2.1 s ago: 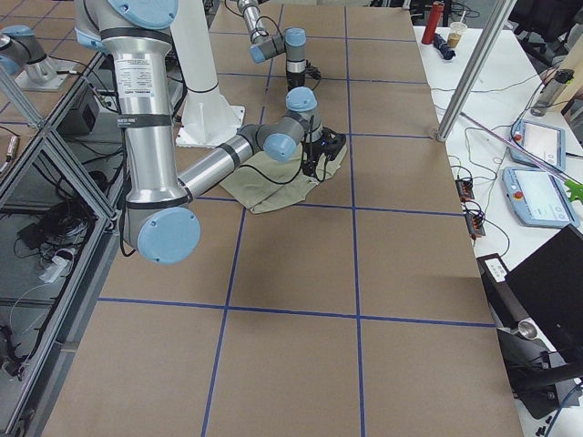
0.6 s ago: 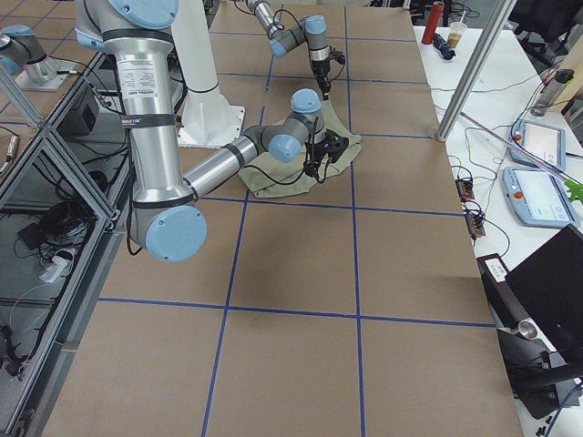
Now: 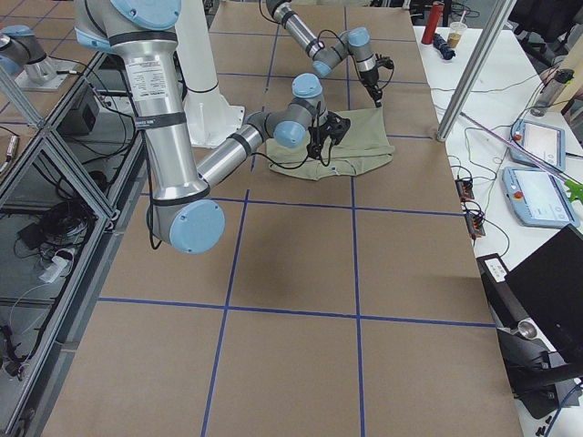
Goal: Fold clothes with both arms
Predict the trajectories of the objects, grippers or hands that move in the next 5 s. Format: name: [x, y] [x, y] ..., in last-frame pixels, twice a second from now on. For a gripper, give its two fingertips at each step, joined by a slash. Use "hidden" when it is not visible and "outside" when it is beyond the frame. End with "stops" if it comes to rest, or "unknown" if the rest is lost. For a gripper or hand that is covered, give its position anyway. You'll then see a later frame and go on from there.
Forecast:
robot's left gripper: [376, 107]/[376, 107] [391, 109]/[391, 109] [393, 110]/[393, 111] [393, 108]/[395, 110] [377, 98]/[379, 99] [372, 94]/[374, 95] [372, 94]/[374, 95] [371, 94]/[374, 95] [372, 93]/[374, 94] [370, 91]/[373, 92] [363, 85]/[366, 86]
robot's right gripper: [333, 141]/[320, 159] [332, 137]/[320, 156] [326, 137]/[315, 156] [307, 139]/[298, 156] [293, 134]/[288, 149] [288, 140]/[289, 152] [285, 147]/[289, 157] [287, 155]/[292, 165] [283, 173]/[290, 183] [293, 161]/[298, 172] [319, 155]/[323, 166]

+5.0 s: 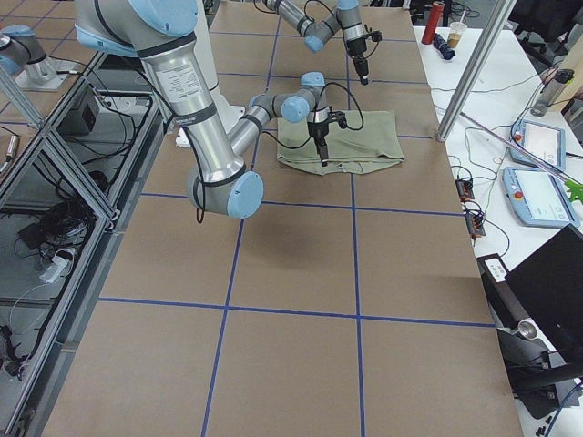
robot's left gripper: [363, 85]/[365, 86] [354, 74]/[356, 75] [353, 73]/[354, 74] [353, 73]/[354, 74] [353, 73]/[354, 73] [354, 72]/[355, 72] [353, 71]/[354, 71] [347, 71]/[349, 72] [318, 78]/[320, 79] [288, 99]/[291, 101] [275, 105]/[278, 108]
robot's right gripper: [319, 155]/[324, 166] [327, 147]/[326, 161] [310, 140]/[300, 155] [292, 147]/[278, 161] [289, 153]/[275, 165] [288, 157]/[279, 165] [285, 161]/[284, 161] [282, 158]/[282, 159] [270, 151]/[269, 152] stops

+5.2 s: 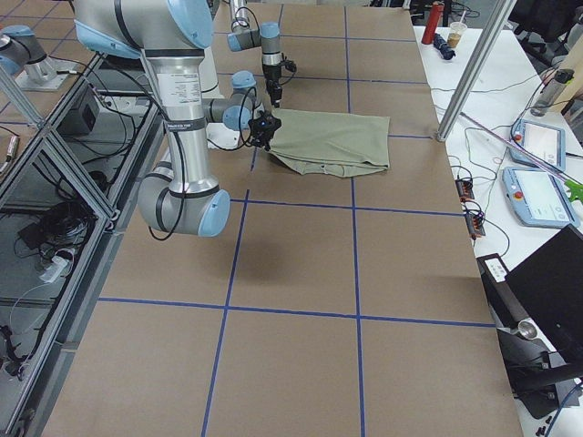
olive green shirt: [332, 142] [332, 142] [331, 142] [328, 140] [325, 139] [322, 137] [317, 136] [313, 134] [317, 135] [324, 137] [326, 138]
robot's left gripper: [273, 106]/[277, 109] [271, 108]/[274, 111] [270, 110]/[273, 112] [272, 111]/[272, 111] [275, 102]/[275, 102] [265, 90]/[265, 90] [251, 86]/[251, 86] [265, 76]/[265, 76] [300, 78]/[300, 78] [325, 87]/[325, 87] [339, 91]/[339, 91]
robot's right gripper: [268, 150]/[268, 150] [269, 150]/[268, 151] [269, 151]/[268, 151] [269, 151]/[268, 152] [269, 149]/[269, 150] [261, 138]/[260, 138] [250, 133]/[250, 134] [268, 126]/[267, 126] [303, 128]/[303, 128] [327, 138]/[326, 138] [339, 147]/[339, 148]

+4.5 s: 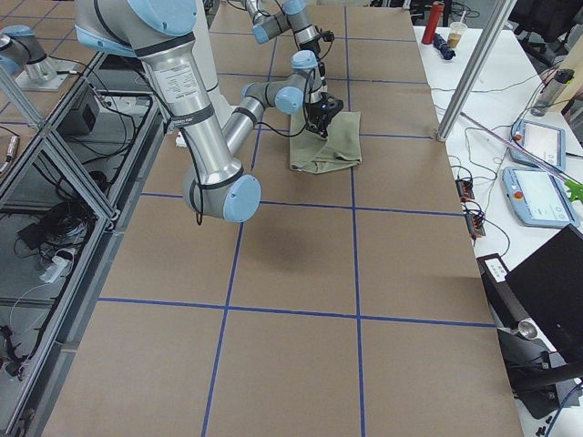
robot's left gripper: [323, 86]/[324, 86] [338, 90]/[338, 90] [348, 98]/[348, 98] [365, 99]/[367, 100] [369, 90]/[370, 92] [368, 56]/[368, 58] [363, 19]/[361, 24] [344, 3]/[341, 9] [337, 1]/[334, 7] outside outside
robot's right gripper: [325, 137]/[324, 137] [339, 147]/[338, 148] [349, 154]/[348, 155] [367, 152]/[361, 161] [384, 165]/[377, 181] [395, 208]/[394, 231] [395, 242]/[398, 270] [382, 257]/[387, 287] [365, 255]/[369, 284] [356, 258]/[359, 287] [348, 266]/[349, 296]

